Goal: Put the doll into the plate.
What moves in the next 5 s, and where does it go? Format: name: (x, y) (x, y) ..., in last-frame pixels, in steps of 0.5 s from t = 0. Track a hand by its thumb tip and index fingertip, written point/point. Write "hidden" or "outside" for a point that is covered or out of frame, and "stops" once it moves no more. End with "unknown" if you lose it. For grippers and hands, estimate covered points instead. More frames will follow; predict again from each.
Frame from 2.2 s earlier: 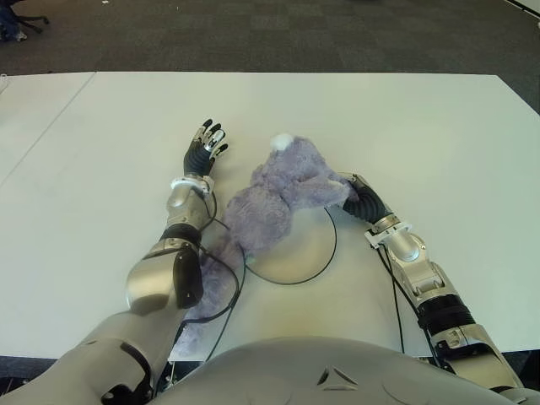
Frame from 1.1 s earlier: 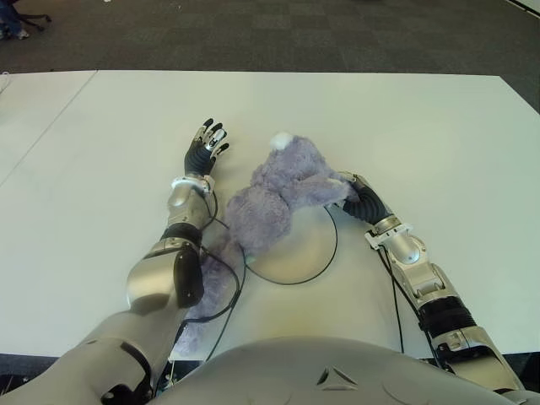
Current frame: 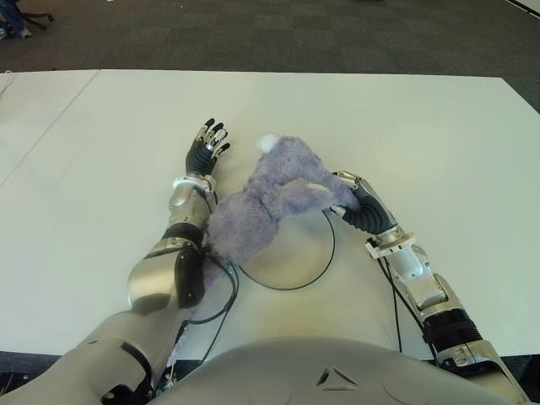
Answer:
purple plush bunny: (267, 201) (267, 201) (267, 201) (273, 199) (273, 208) (275, 211) (274, 213) (268, 215) (264, 216) (261, 216) (258, 216)
right robot hand: (325, 204)/(331, 175) (325, 204)/(331, 175) (326, 204)/(332, 175) (332, 199)/(337, 169) (345, 210)/(341, 170) (350, 215)/(345, 171) (349, 216)/(345, 172) (341, 217)/(335, 173) (330, 226)/(324, 172) (319, 236)/(312, 170) (314, 240)/(307, 167)

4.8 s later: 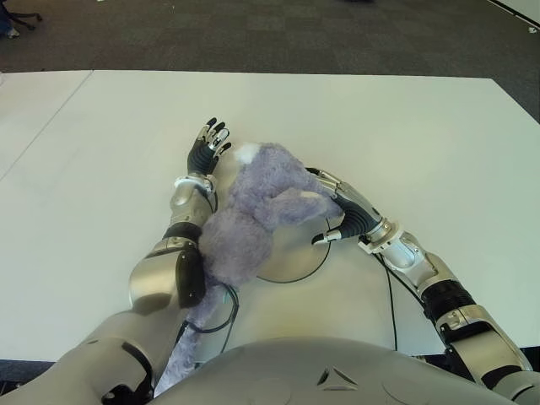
right robot hand: (312, 241)/(305, 169) (316, 237)/(308, 165) (320, 233)/(311, 160) (325, 227)/(316, 151) (335, 220)/(336, 128) (340, 214)/(345, 119) (353, 192)/(359, 110) (375, 154)/(385, 108) (385, 132)/(402, 121) (387, 120)/(404, 118) (362, 123)/(378, 118)

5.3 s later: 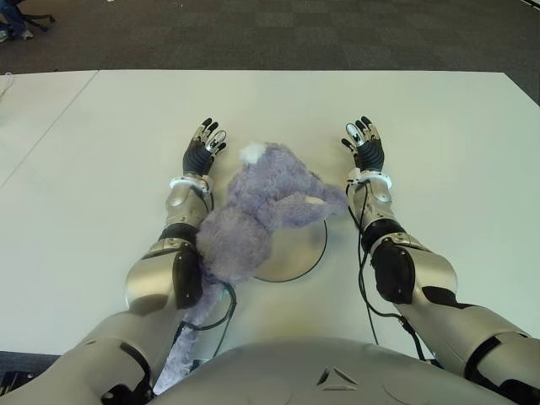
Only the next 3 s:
right robot hand: (347, 125)/(363, 117) (331, 136)/(357, 116) (316, 140)/(349, 112) (318, 139)/(346, 116) (332, 138)/(348, 121) (336, 137)/(345, 122) (337, 137)/(344, 123)

